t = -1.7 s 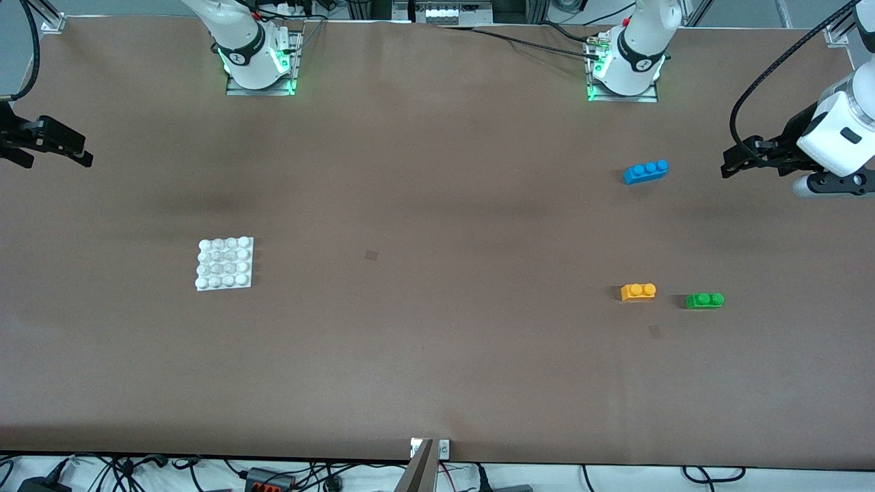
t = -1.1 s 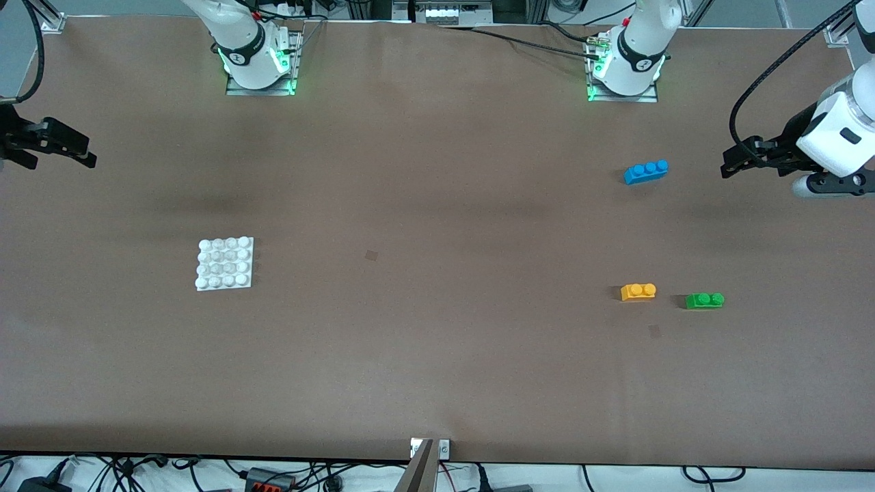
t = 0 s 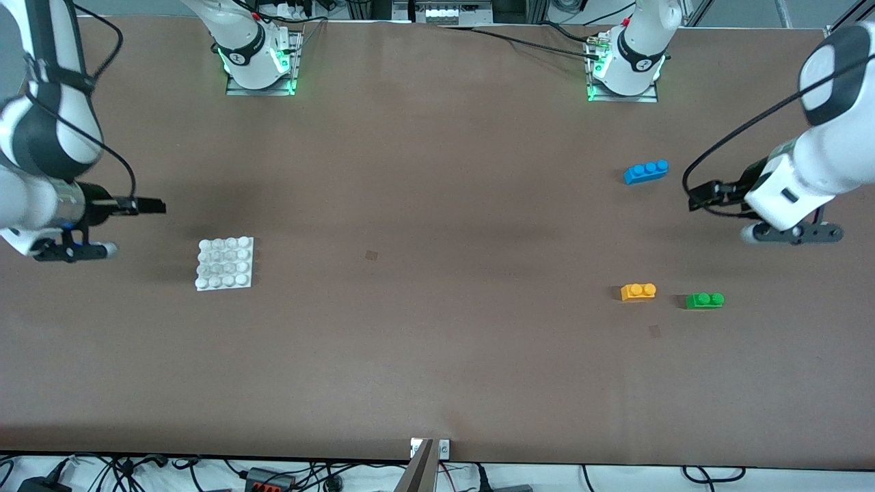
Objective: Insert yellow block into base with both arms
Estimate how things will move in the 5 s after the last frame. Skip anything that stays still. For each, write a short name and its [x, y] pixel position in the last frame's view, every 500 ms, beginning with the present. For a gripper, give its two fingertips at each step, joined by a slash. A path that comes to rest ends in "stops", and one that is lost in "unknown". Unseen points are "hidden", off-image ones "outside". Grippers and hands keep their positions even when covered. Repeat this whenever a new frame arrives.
white studded base: [224, 262] [224, 262] [225, 262] [228, 262] [232, 262] [283, 260] [353, 253] [416, 240] [452, 230] stops
yellow block: [638, 291] [638, 291] [638, 291] [638, 291] [637, 292] [636, 294] [636, 294] [634, 294] [631, 296] [594, 283] [555, 269]
robot's left gripper: [690, 208]/[738, 209] [655, 265]/[697, 265] [629, 284]/[667, 285] [621, 286]/[657, 286] [620, 289]/[656, 289] [620, 290]/[655, 290] [618, 290]/[653, 291] [619, 291]/[648, 291] [621, 293]/[646, 293] [585, 284]/[611, 286] [512, 252]/[539, 253]
robot's right gripper: [121, 211]/[162, 210] [171, 258]/[206, 257] [192, 257]/[224, 255] [200, 259]/[224, 257] [205, 260]/[227, 257] [253, 258]/[275, 254] [328, 254]/[351, 249] [395, 237]/[418, 233] [428, 224]/[452, 223] [420, 226]/[456, 226] [272, 214]/[317, 212]

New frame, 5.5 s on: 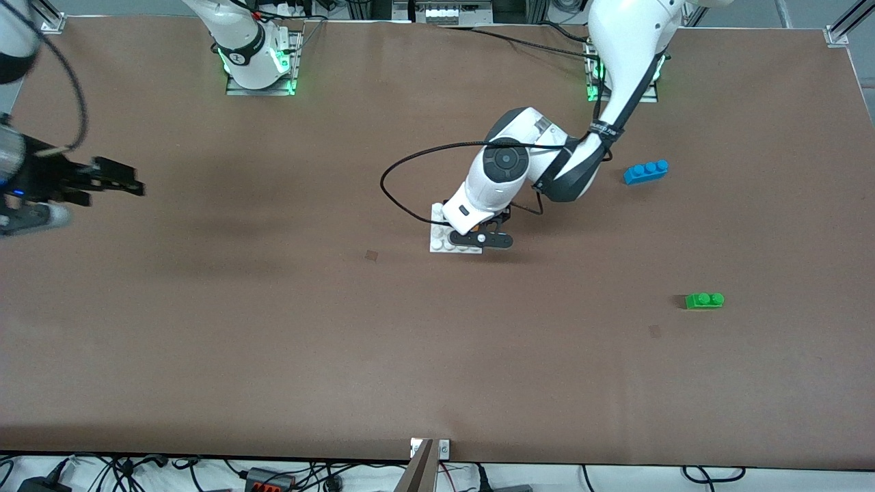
robot's left gripper: [456, 220]/[483, 223] [452, 221]/[477, 223] [447, 217]/[472, 220] [447, 218]/[472, 222] [446, 216]/[471, 220] [446, 211]/[470, 215] [445, 216]/[479, 221] [528, 251]/[567, 244] [683, 264]/[723, 256] [736, 212]/[786, 205] [733, 203]/[784, 199]
robot's right gripper: [93, 200]/[142, 191] [36, 154]/[91, 144] [8, 129]/[65, 125] [14, 147]/[74, 143] [23, 154]/[80, 150] stops

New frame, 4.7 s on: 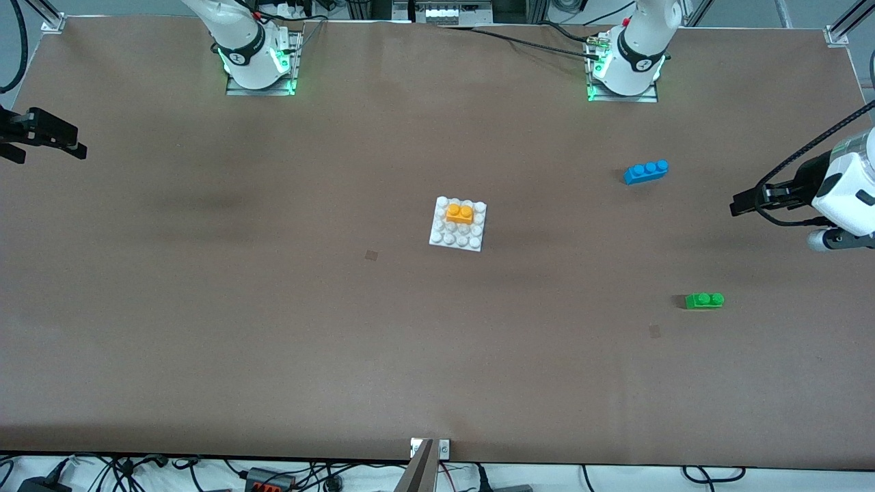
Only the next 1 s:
robot's left gripper: [733, 210]/[783, 205] [735, 196]/[788, 194] [737, 192]/[786, 184]

